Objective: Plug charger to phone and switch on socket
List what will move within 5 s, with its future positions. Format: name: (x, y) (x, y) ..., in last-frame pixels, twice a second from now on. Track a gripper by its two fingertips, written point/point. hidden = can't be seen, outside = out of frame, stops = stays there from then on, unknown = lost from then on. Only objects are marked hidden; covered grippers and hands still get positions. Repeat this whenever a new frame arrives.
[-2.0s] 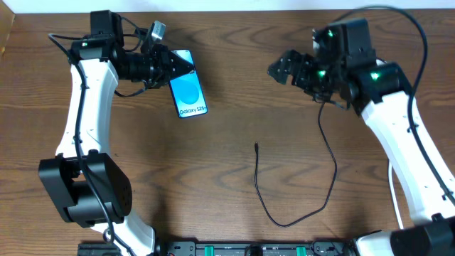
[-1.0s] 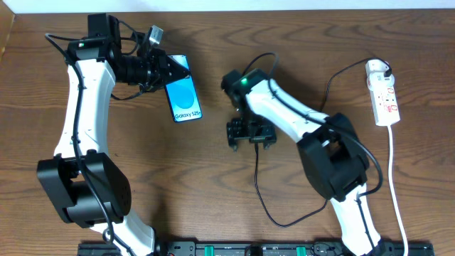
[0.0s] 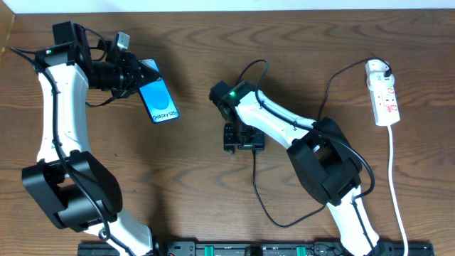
blue-screen Galaxy phone: (156, 91) (156, 91) (156, 92) (157, 92) (160, 80) (157, 54) (154, 38) (160, 31) (168, 34) (173, 37) (176, 38)
black charger cable: (331, 151) (330, 151) (329, 151) (328, 151) (316, 138) (306, 131) (297, 127) (291, 126) stops
robot's left gripper: (158, 77)/(159, 76) (158, 77)/(159, 76) (158, 77)/(159, 77) (158, 77)/(159, 77) (161, 66)/(162, 66) (163, 35)/(163, 35) (154, 7)/(154, 6) (163, 8)/(163, 7) (172, 11)/(172, 10) (177, 13)/(177, 12) (182, 14)/(182, 13)
robot's right gripper: (235, 151)/(256, 151) (238, 152)/(251, 152) (238, 155)/(251, 155) (244, 156)/(244, 156) (212, 128)/(212, 129) (199, 103)/(199, 103) (187, 89)/(187, 89) stops

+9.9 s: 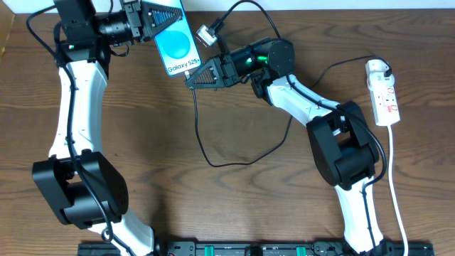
blue-screen Galaxy phone: (175, 37) (175, 36) (175, 35) (176, 35) (177, 37) (166, 38) (146, 37) (108, 38) (81, 39) (75, 40) (75, 40)
robot's left gripper: (182, 14)/(182, 14) (182, 13)/(182, 13) (182, 13)/(182, 13) (182, 13)/(182, 13) (182, 15)/(182, 14) (188, 19)/(188, 18) (168, 16)/(168, 16) (99, 17)/(99, 16) (80, 20)/(79, 19) (76, 21)/(76, 20) (76, 21)/(76, 20)
robot's right gripper: (188, 84)/(188, 84) (187, 82)/(187, 82) (187, 81)/(187, 81) (187, 79)/(187, 79) (190, 79)/(190, 79) (196, 64)/(192, 61) (201, 65)/(194, 60) (196, 57)/(199, 69) (177, 82)/(195, 96) (175, 86)/(206, 88) (188, 94)/(219, 97)

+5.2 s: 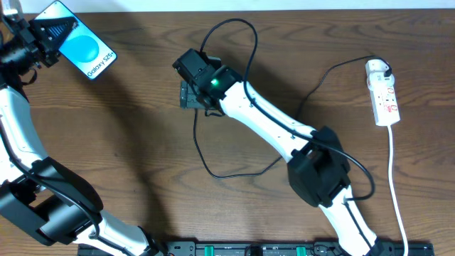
black charger cable: (294, 129) (294, 129) (294, 129) (300, 128) (301, 128) (301, 128) (301, 127) (301, 127) (301, 127) (301, 127) (302, 123)
robot's right gripper: (189, 98)/(218, 100) (190, 110)/(217, 111) (198, 119)/(212, 120) (232, 123)/(234, 123) (231, 112)/(248, 114) (227, 106)/(244, 110) (234, 104)/(248, 108) (239, 103)/(247, 106) (240, 105)/(243, 106) (241, 106)/(241, 106) (200, 85)/(200, 85)

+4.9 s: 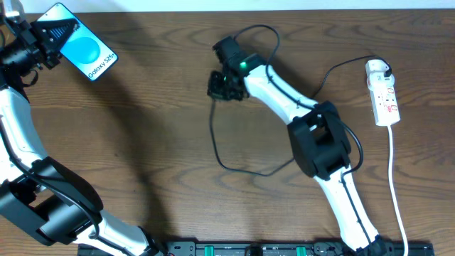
blue-screen Galaxy phone: (77, 42) (91, 38) (98, 36) (115, 34) (128, 32) stops
black charger cable: (302, 124) (299, 122) (296, 122) (289, 119) (283, 116) (280, 115) stops
robot's left gripper: (77, 23)/(77, 22) (94, 20)/(94, 19) (99, 17)/(99, 17) (116, 13)/(116, 13) (131, 12)/(130, 11) stops
robot's right gripper: (211, 92)/(211, 92) (186, 80)/(186, 80) (173, 86)/(173, 86) (162, 80)/(162, 80) (163, 80)/(163, 80) (161, 76)/(161, 76) (159, 72)/(159, 72) stops

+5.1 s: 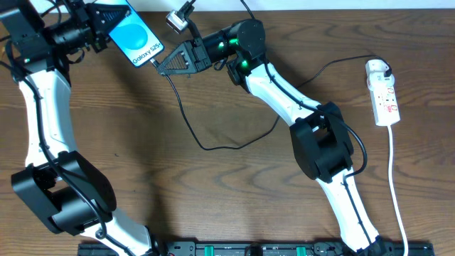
blue-screen Galaxy phone: (128, 29) (129, 29) (129, 28) (135, 31) (119, 34) (120, 35) (157, 38) (192, 59) (225, 78) (245, 100) (260, 112)
black charger cable: (278, 114) (278, 114) (278, 114) (278, 115) (273, 115) (273, 116) (276, 118) (284, 122) (297, 131) (309, 142) (317, 147)
robot's left gripper: (131, 10)/(130, 10) (132, 10)/(132, 9) (130, 9)/(130, 8) (149, 11)/(149, 11) (117, 14)/(117, 13) (120, 14)/(119, 13) (169, 19)/(169, 18) (200, 47)/(200, 46) (232, 68)/(232, 68) (255, 93)/(256, 93) (268, 106)/(269, 106)
robot's right gripper: (159, 71)/(159, 71) (160, 71)/(160, 71) (158, 67)/(158, 67) (157, 58)/(157, 63) (180, 31)/(184, 47) (238, 65)/(260, 83) (289, 79)/(321, 90) (294, 84)/(327, 93) (282, 82)/(314, 92) stops

